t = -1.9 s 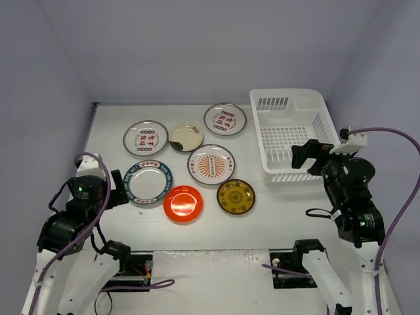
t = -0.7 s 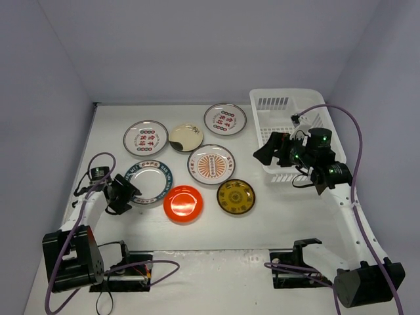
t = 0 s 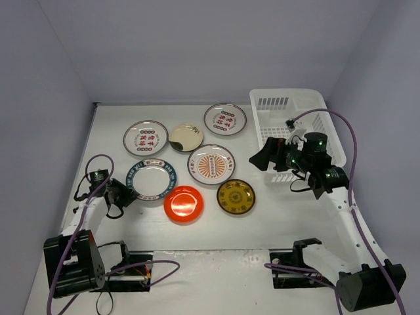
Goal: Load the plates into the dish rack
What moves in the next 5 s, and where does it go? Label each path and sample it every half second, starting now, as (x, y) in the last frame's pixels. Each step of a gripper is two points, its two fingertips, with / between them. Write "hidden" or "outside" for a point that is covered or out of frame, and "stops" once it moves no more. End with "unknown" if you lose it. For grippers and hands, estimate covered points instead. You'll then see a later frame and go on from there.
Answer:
white plate with green rim: (151, 179) (164, 160) (176, 149) (190, 146) (249, 122) (302, 119) (320, 131) (322, 136) (322, 141) stops
robot's left gripper: (135, 197)/(137, 194) (138, 169)/(140, 166) (153, 159)/(154, 157) (156, 162)/(160, 157) (140, 176)/(157, 169) (139, 182)/(158, 178) (143, 188)/(162, 184) (144, 188)/(163, 184) (144, 188)/(163, 184) (145, 188)/(164, 184) (141, 181)/(156, 169)
robot's right gripper: (249, 159)/(268, 158) (216, 154)/(231, 152) (193, 155)/(206, 154) (198, 145)/(201, 144) (269, 120)/(272, 120) (329, 117)/(332, 116) (334, 130)/(338, 129) (337, 132)/(340, 131) (332, 143)/(336, 142) (324, 139)/(343, 139) (320, 117)/(343, 123)

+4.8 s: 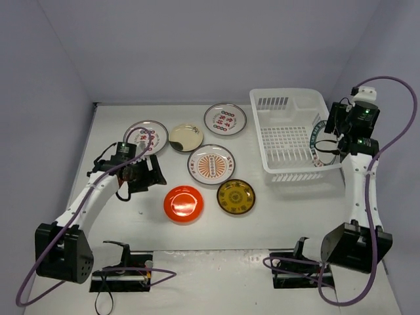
white plate with red characters: (146, 138) (147, 136) (148, 134) (146, 135) (155, 124) (169, 131) (220, 124) (306, 107) (317, 133) (318, 138) (317, 143)
robot's left gripper: (147, 189)/(165, 182) (133, 172)/(142, 156) (140, 154)/(142, 147) (136, 156)/(136, 153) (140, 141)/(140, 139) (154, 145)/(155, 143) (149, 159)/(157, 149) (137, 181)/(156, 172) (140, 181)/(160, 175) (143, 181)/(163, 176) (146, 180)/(166, 175)
robot's right gripper: (333, 123)/(357, 128) (289, 131)/(309, 135) (277, 142)/(295, 144) (270, 142)/(286, 144) (221, 136)/(235, 136) (188, 131)/(199, 130) (206, 125)/(209, 125) (315, 103)/(320, 102) (325, 127)/(329, 126) (328, 136)/(332, 135) (321, 140)/(327, 139)

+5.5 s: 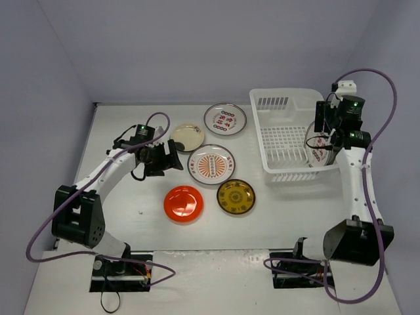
white plate with orange sunburst: (211, 164) (211, 164) (210, 163) (211, 152) (216, 146) (244, 129) (282, 120) (311, 133) (313, 140) (312, 144) (313, 144)
robot's left gripper: (164, 174)/(182, 168) (182, 170)/(197, 165) (193, 166)/(195, 165) (188, 149)/(190, 148) (191, 141)/(193, 141) (183, 147)/(195, 143) (152, 161)/(172, 158) (146, 164)/(167, 163) (149, 166)/(171, 164) (156, 165)/(177, 162) (180, 150)/(196, 140)
robot's right gripper: (321, 122)/(344, 122) (307, 126)/(331, 126) (290, 140)/(311, 139) (264, 140)/(281, 139) (237, 140)/(250, 139) (241, 133)/(244, 132) (309, 105)/(313, 104) (320, 123)/(323, 122) (320, 130)/(323, 129) (310, 136)/(326, 132) (310, 114)/(333, 114)

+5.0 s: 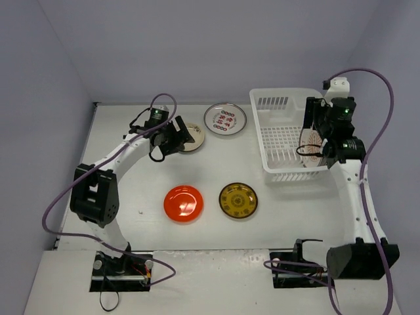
white plate with red characters: (225, 119) (225, 119) (226, 118) (224, 119) (214, 120) (213, 120) (221, 125) (251, 124) (298, 126) (306, 136) (303, 142)
robot's left gripper: (178, 151)/(194, 141) (213, 139)/(223, 127) (216, 138)/(221, 130) (215, 136)/(216, 134) (195, 128)/(196, 125) (197, 135)/(198, 133) (196, 141)/(198, 139) (176, 153)/(191, 146) (147, 180)/(169, 176) (145, 182)/(166, 179) (144, 185)/(166, 181)
robot's right gripper: (310, 115)/(333, 115) (296, 123)/(317, 126) (294, 127)/(315, 130) (288, 130)/(308, 131) (267, 131)/(285, 132) (242, 129)/(256, 130) (240, 124)/(242, 125) (268, 116)/(271, 116) (321, 123)/(324, 122) (319, 129)/(323, 127) (312, 137)/(315, 136)

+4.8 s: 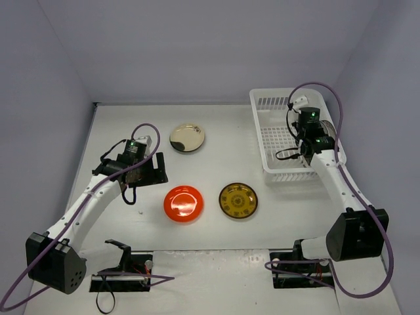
orange plate: (183, 203) (183, 203) (183, 203) (183, 203) (187, 203) (194, 180) (203, 162) (214, 154) (244, 135) (286, 137) (289, 143)
robot's left gripper: (145, 183)/(166, 179) (144, 186)/(166, 182) (142, 196)/(163, 191) (149, 205)/(164, 202) (167, 206)/(169, 206) (173, 179)/(175, 178) (182, 164)/(184, 163) (186, 158)/(188, 157) (165, 164)/(183, 159) (151, 176)/(172, 172) (154, 178)/(175, 176)
robot's right gripper: (316, 133)/(319, 132) (311, 139)/(314, 137) (304, 133)/(322, 129) (294, 123)/(317, 120) (281, 137)/(301, 134) (260, 139)/(277, 136) (232, 144)/(246, 141) (220, 150)/(222, 149) (252, 130)/(255, 129) (303, 131)/(306, 130) (304, 133)/(307, 132)

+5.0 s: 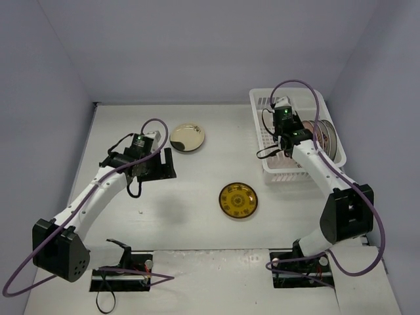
orange plate: (289, 144) (295, 149) (300, 150) stops
yellow patterned plate: (238, 201) (238, 201) (238, 201) (238, 201) (239, 202) (240, 203) (219, 165) (219, 162) (223, 154) (253, 131) (275, 137)
robot's left gripper: (154, 178)/(175, 176) (161, 179)/(181, 177) (173, 183)/(193, 182) (198, 195)/(215, 196) (217, 197)/(225, 197) (221, 198)/(223, 198) (198, 164)/(200, 164) (197, 161)/(199, 161) (193, 157)/(202, 156) (162, 163)/(181, 157) (152, 168)/(172, 164)
robot's right gripper: (304, 134)/(306, 132) (302, 143)/(305, 142) (292, 143)/(307, 138) (295, 126)/(317, 124) (288, 144)/(309, 141) (280, 146)/(300, 143) (257, 147)/(273, 143) (233, 151)/(244, 147) (235, 147)/(237, 146) (275, 118)/(278, 117) (302, 132)/(305, 131)

